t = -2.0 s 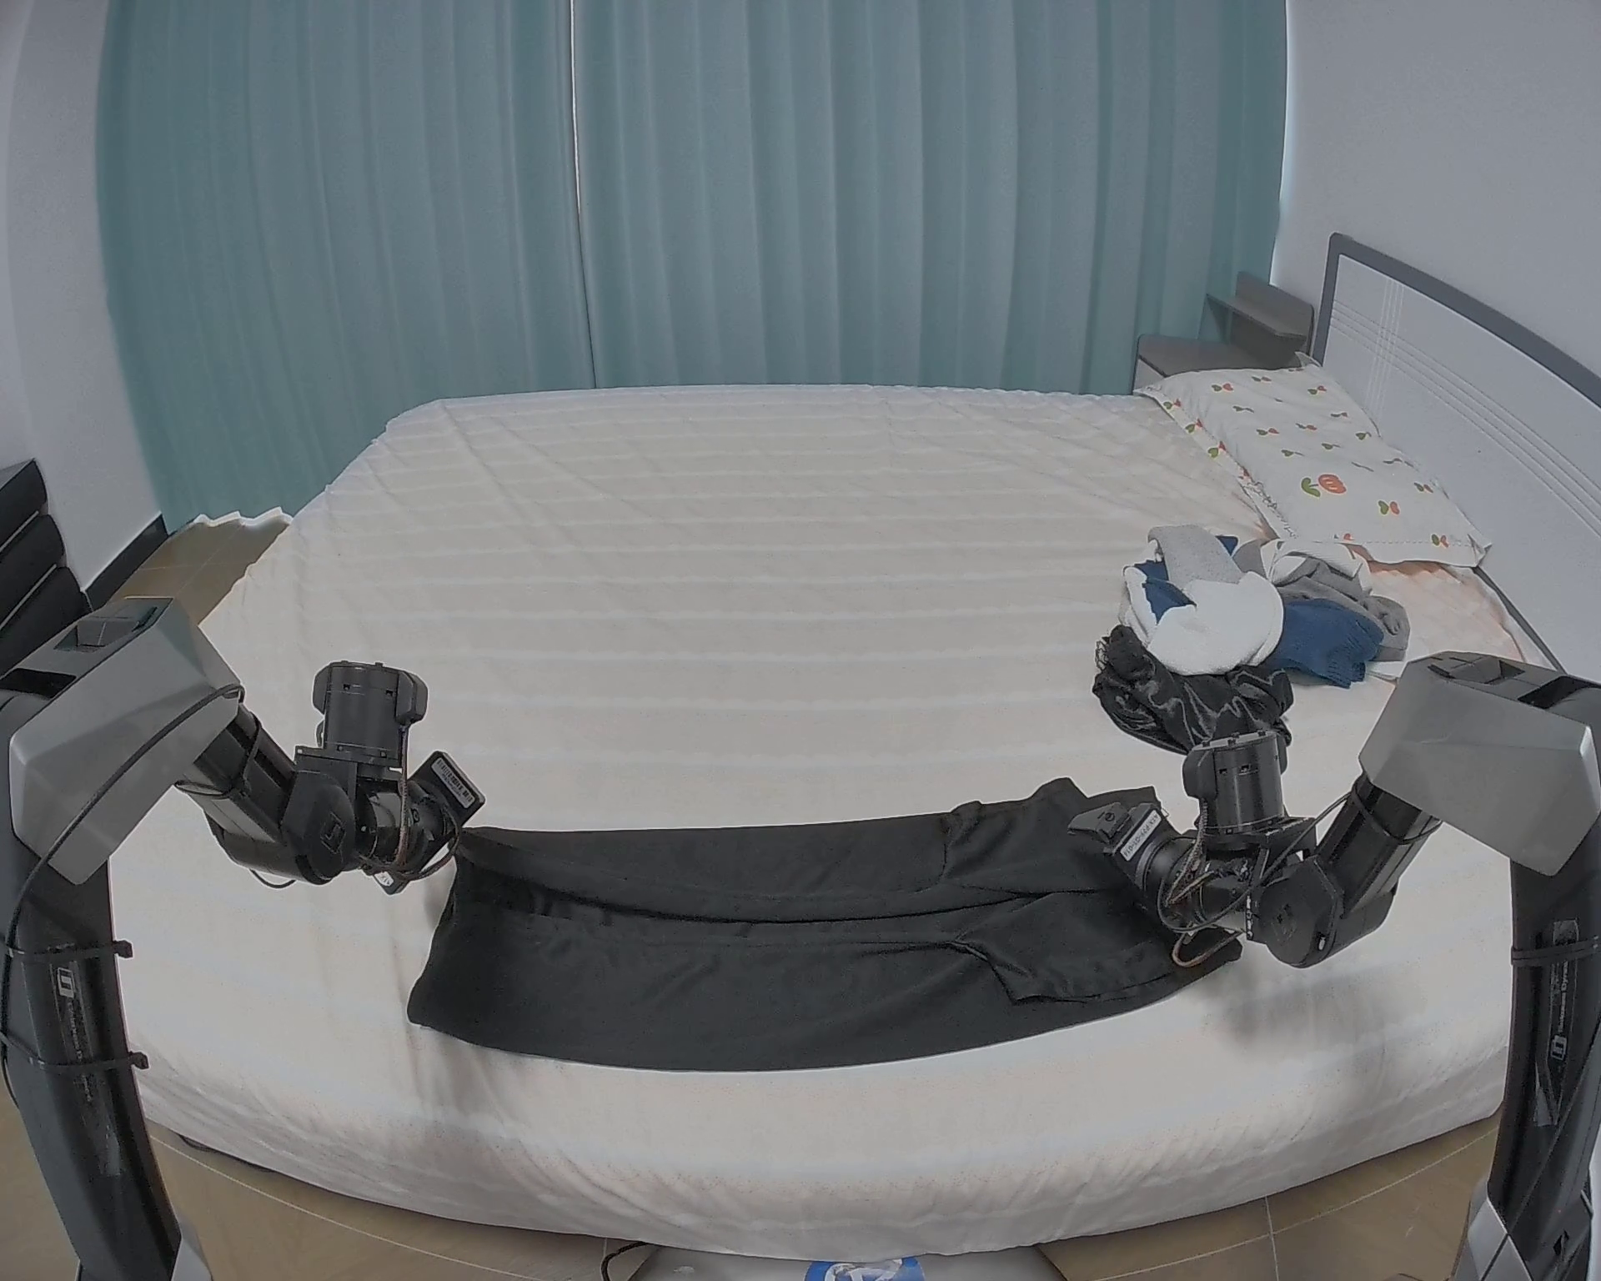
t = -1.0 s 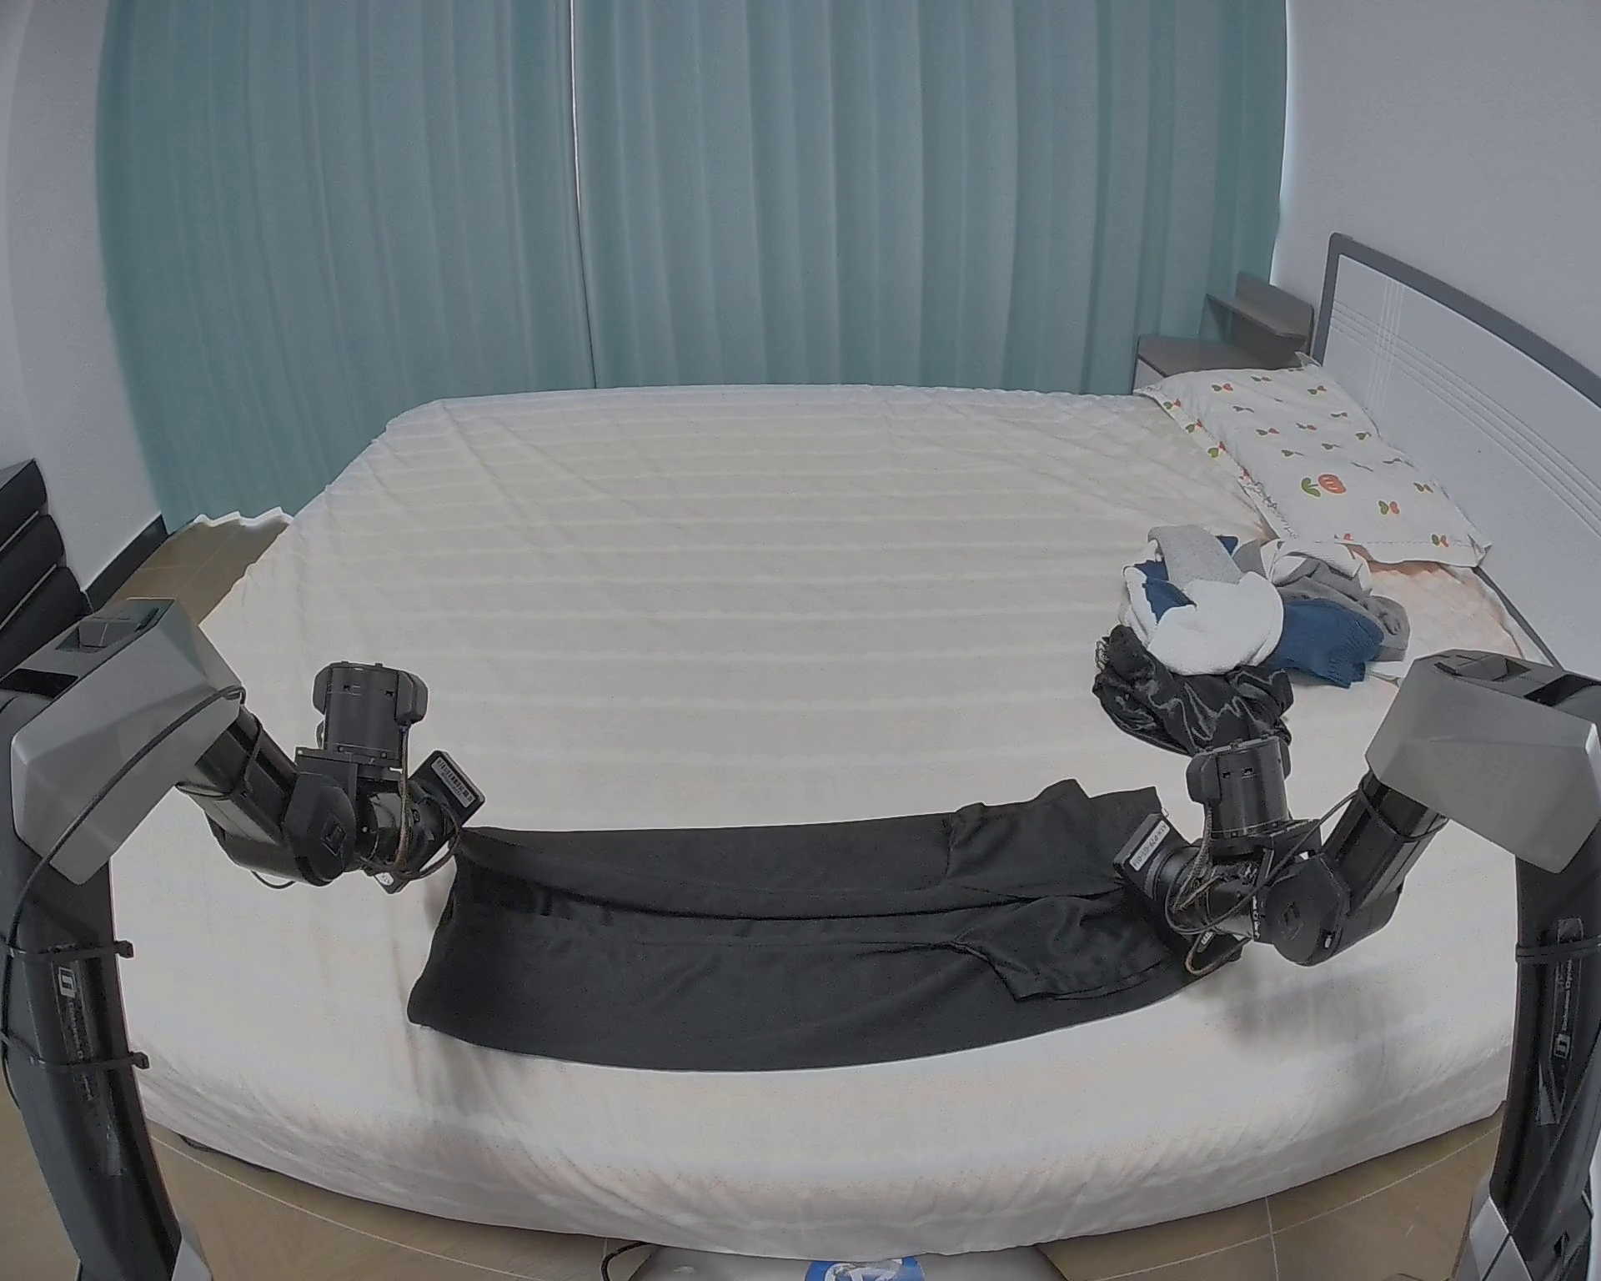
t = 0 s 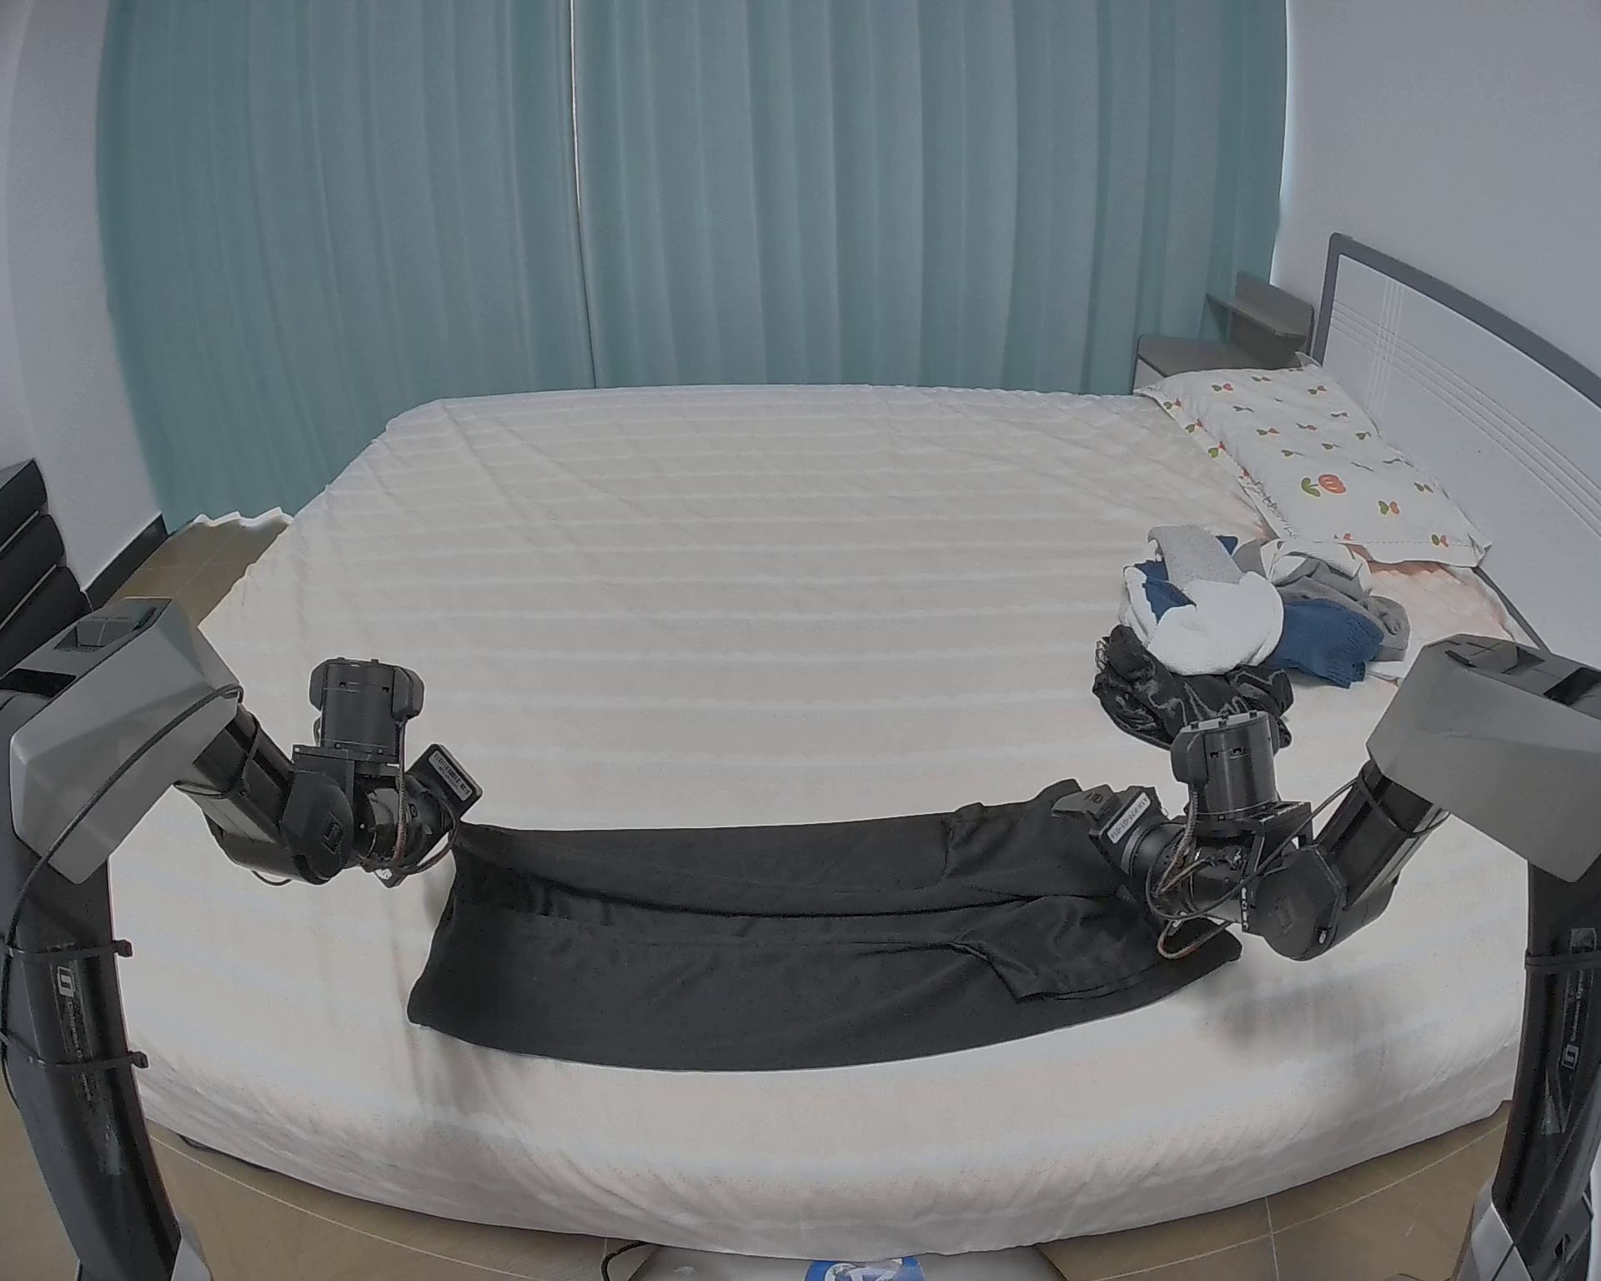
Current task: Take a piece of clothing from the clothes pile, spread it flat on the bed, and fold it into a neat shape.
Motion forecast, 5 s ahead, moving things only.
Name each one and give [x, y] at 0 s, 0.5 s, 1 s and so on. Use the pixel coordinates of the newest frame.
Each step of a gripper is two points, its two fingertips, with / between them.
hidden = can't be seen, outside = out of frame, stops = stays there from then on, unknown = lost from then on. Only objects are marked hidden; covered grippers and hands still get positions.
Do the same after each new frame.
robot's left gripper: [450, 814]/[454, 809] [449, 814]/[453, 809] [447, 812]/[451, 807] [441, 808]/[445, 803] [438, 803]/[443, 797] [438, 802]/[443, 796] [437, 801]/[442, 796] [436, 799]/[440, 794] [424, 751]/[428, 746] [426, 844]/[432, 841] [417, 897]/[468, 877]
robot's right gripper: [1064, 800]/[1122, 881] [1049, 817]/[1107, 895] [1080, 856]/[1084, 860] [1088, 825]/[1091, 829] [1054, 806]/[1109, 891] [1044, 805]/[1097, 889] [1082, 856]/[1085, 861] [1092, 806]/[1094, 811] [1113, 742]/[1115, 746] [1114, 847]/[1118, 850] [1110, 883]/[1124, 892]

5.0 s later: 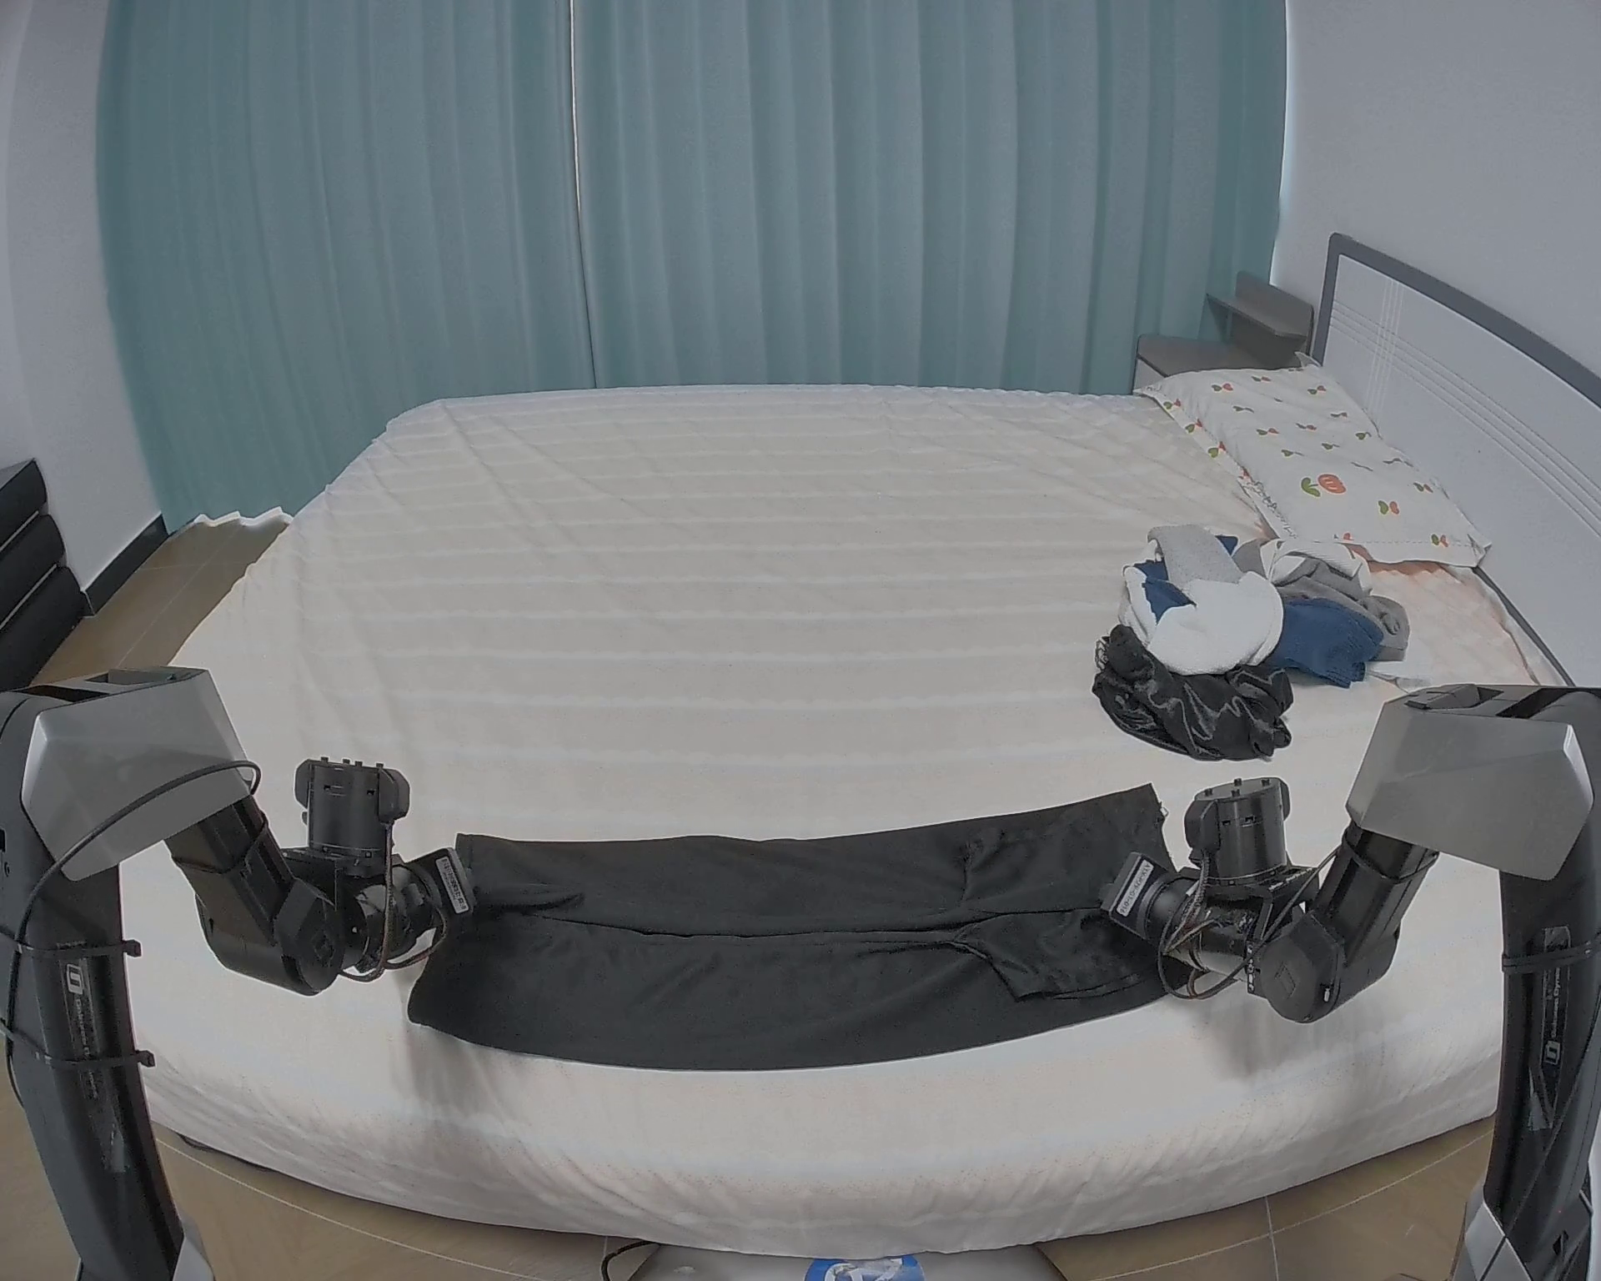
robot's left gripper: [417, 897]/[468, 877] [385, 863]/[471, 815] [421, 853]/[495, 795] [444, 828]/[448, 824] [435, 834]/[467, 797] [452, 854]/[509, 787] [453, 818]/[456, 815] [444, 811]/[447, 806] [432, 828]/[460, 789] [420, 845]/[473, 773] [420, 846]/[473, 773]
robot's right gripper: [1110, 883]/[1124, 892] [1111, 802]/[1184, 860] [1125, 784]/[1194, 844] [1132, 784]/[1199, 845] [1132, 784]/[1198, 846] [1132, 782]/[1197, 845] [1132, 785]/[1197, 847] [1136, 778]/[1199, 843] [1134, 751]/[1189, 818] [1112, 761]/[1165, 825] [1147, 793]/[1150, 797]

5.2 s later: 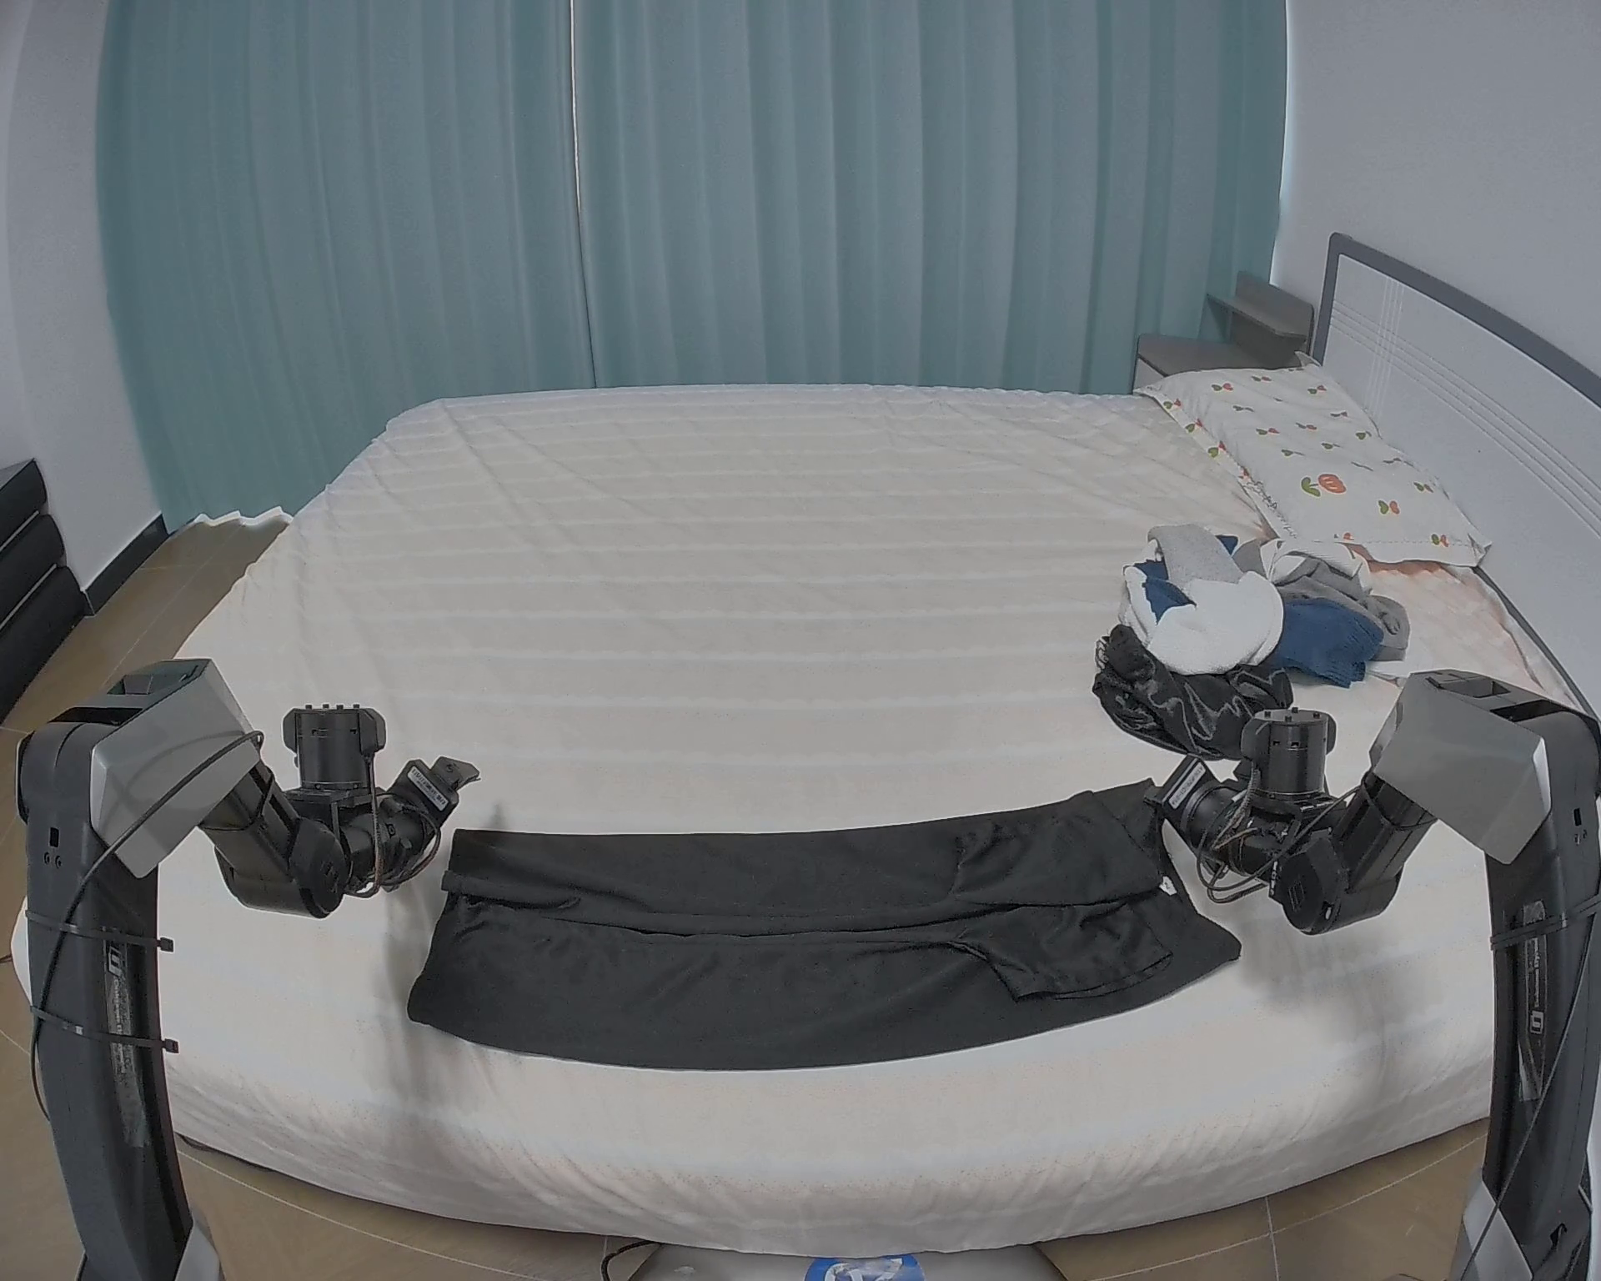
black garment: [810, 938] [810, 938] [810, 938] [810, 938] [809, 938] [807, 937] [804, 936] [790, 934] [777, 931] [774, 917] [769, 900]
robot's left gripper: [420, 846]/[473, 773] [420, 846]/[473, 773] [423, 860]/[476, 786] [437, 870]/[509, 823] [446, 890]/[528, 856] [480, 899]/[494, 893] [462, 876]/[470, 873] [431, 856]/[438, 852] [414, 846]/[421, 842] [418, 841]/[425, 837] [461, 817]/[467, 812]
robot's right gripper: [1155, 786]/[1158, 789] [1149, 768]/[1174, 803] [1154, 747]/[1202, 816] stops

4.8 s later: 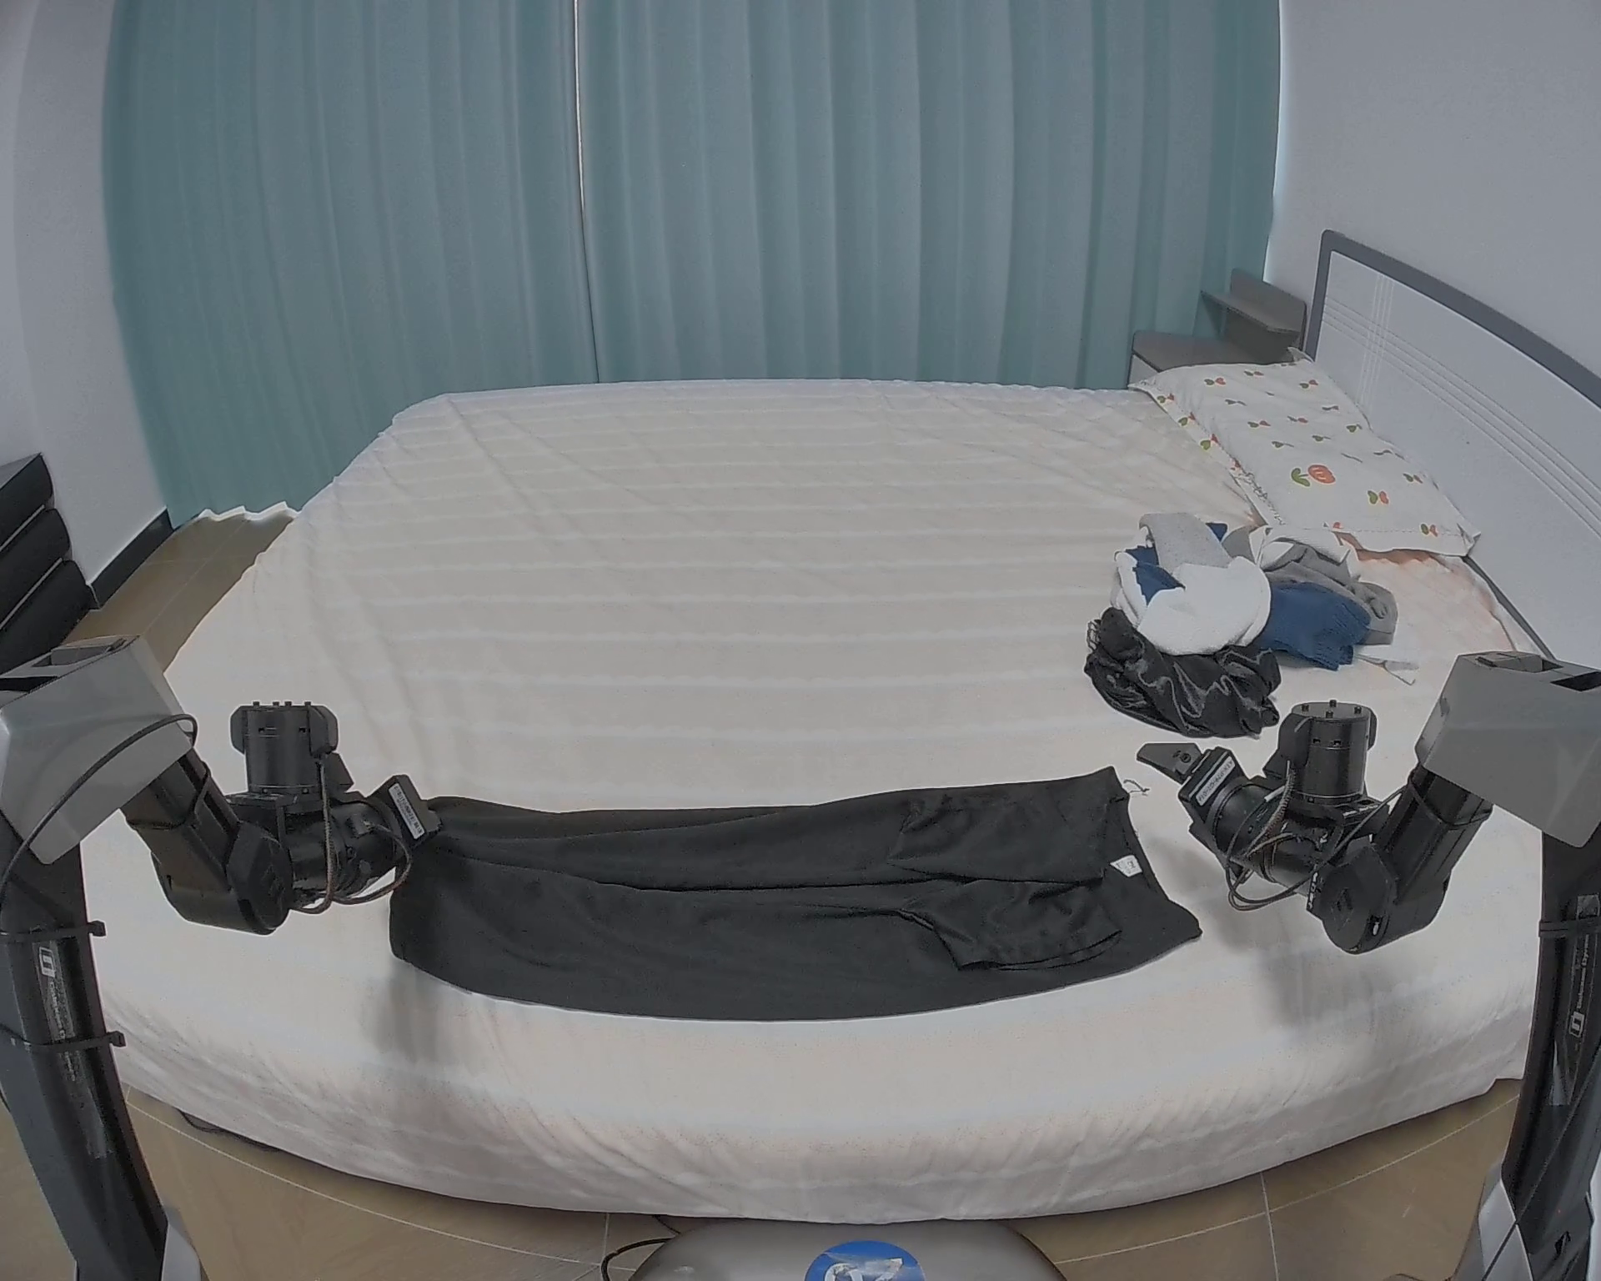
black garment: [773, 901] [762, 899] [725, 898] [671, 897] [627, 896] [620, 896] [614, 896] [622, 883] [640, 868] [742, 872] [831, 879]
robot's left gripper: [433, 825]/[439, 820] [477, 805]/[483, 799] [553, 798]/[561, 792] [639, 774]/[648, 768] [701, 785]/[709, 779] [692, 809]/[768, 740] [626, 843]/[701, 756] [543, 857]/[594, 758] [518, 839]/[559, 736] stops
robot's right gripper: [1147, 745]/[1195, 818] [1150, 744]/[1198, 817] [1154, 740]/[1202, 814] [1151, 741]/[1199, 815] [1146, 743]/[1195, 817] [1143, 747]/[1193, 820] [1140, 752]/[1190, 825] [1121, 764]/[1174, 835] [1060, 784]/[1131, 840] [968, 818]/[1063, 847] [908, 816]/[1017, 810]

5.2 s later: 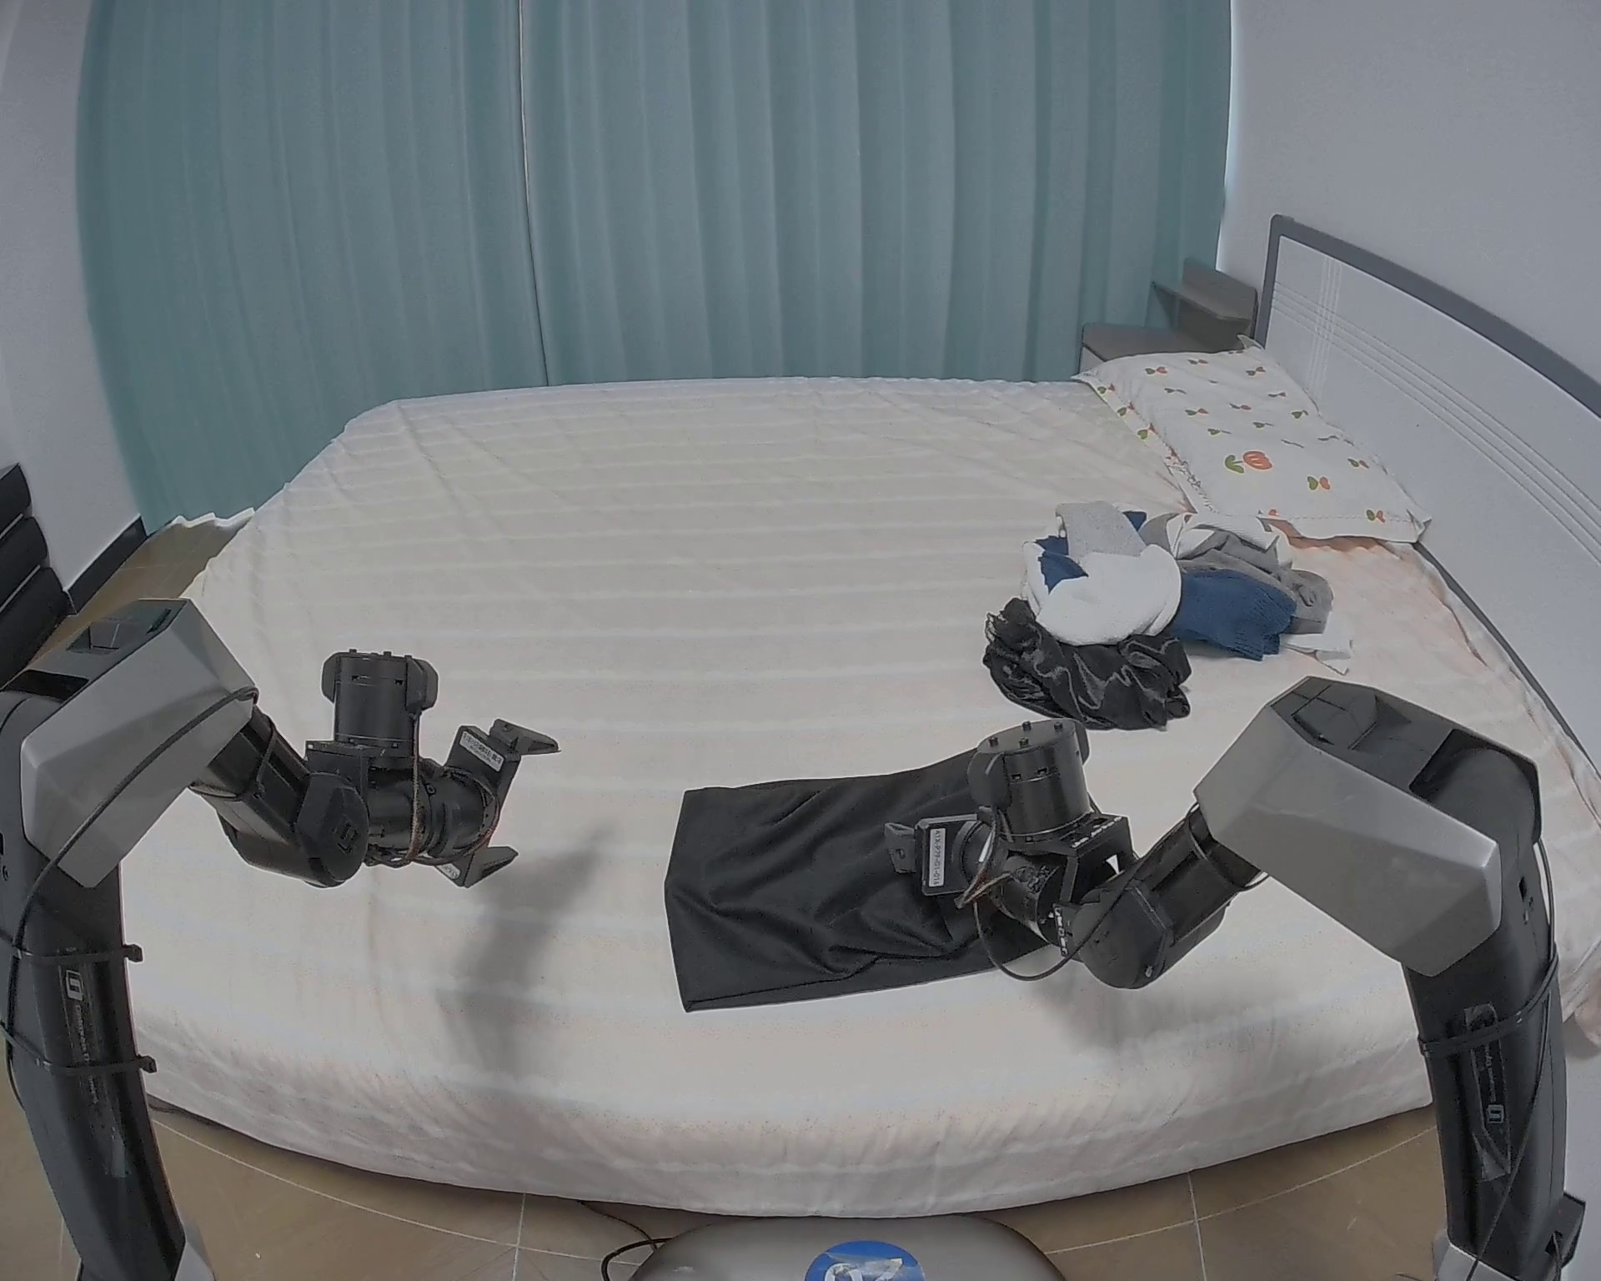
black garment: [863, 883] [865, 885] [867, 887] [869, 894] [873, 918] [876, 941] [876, 942] [876, 943] [876, 949] [877, 962] [879, 969]
robot's right gripper: [904, 814]/[1014, 806] [990, 841]/[997, 840] [1060, 864]/[1067, 864] [1041, 877]/[1141, 885] [1025, 767]/[1104, 807] [995, 765]/[1052, 794] [1046, 755]/[1049, 758] [1017, 741]/[1074, 787] [999, 759]/[1063, 806] [992, 799]/[1061, 833] [1030, 819]/[1035, 820]

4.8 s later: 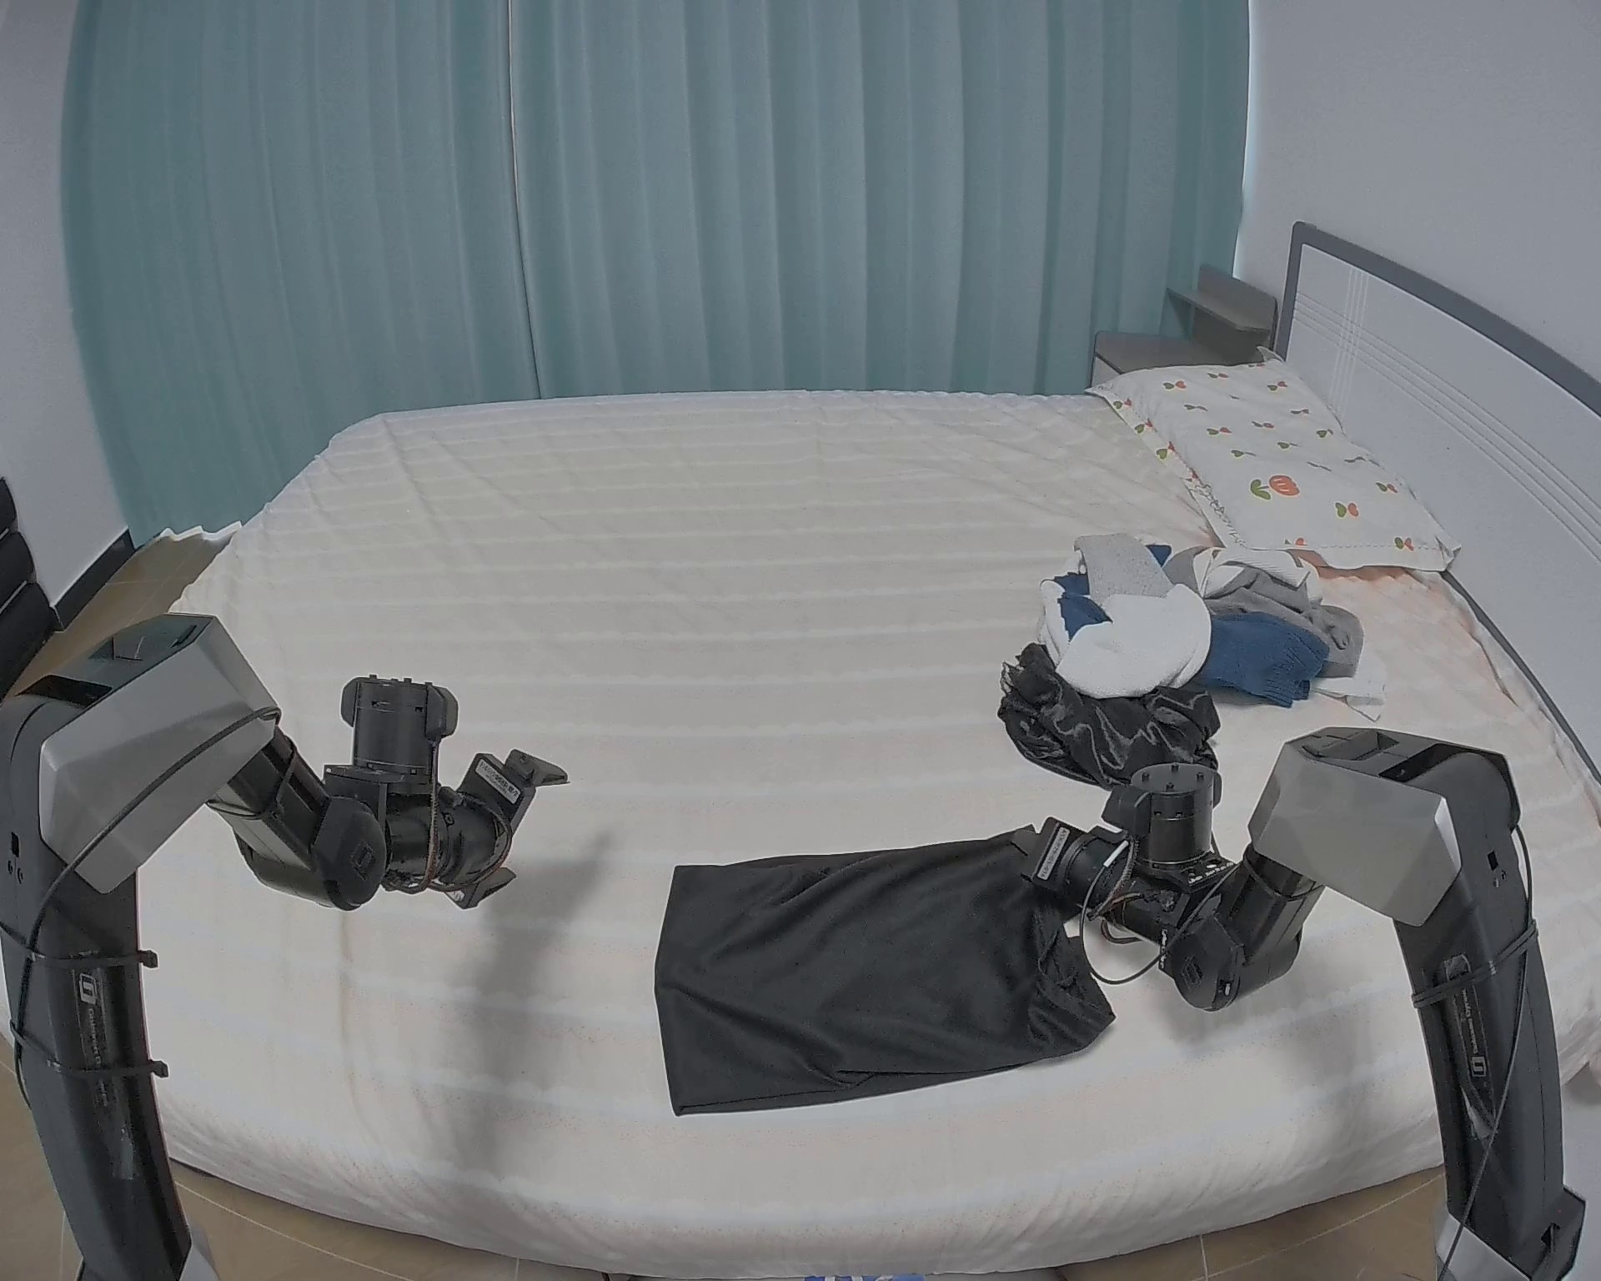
black garment: [878, 971] [882, 965] [883, 963] [883, 952] [881, 925] [882, 923] [888, 921] [894, 922] [896, 934] [898, 956] [898, 958]
robot's right gripper: [1022, 825]/[1030, 828] [1042, 807]/[1046, 809] [1031, 787]/[1077, 810] [1037, 826]/[1111, 861] [1050, 890]/[1117, 916] [1067, 924]/[1076, 926] [1100, 942]/[1104, 943] [1117, 961]/[1122, 962] [1087, 897]/[1154, 917] [1058, 821]/[1118, 855] [1045, 815]/[1088, 847]

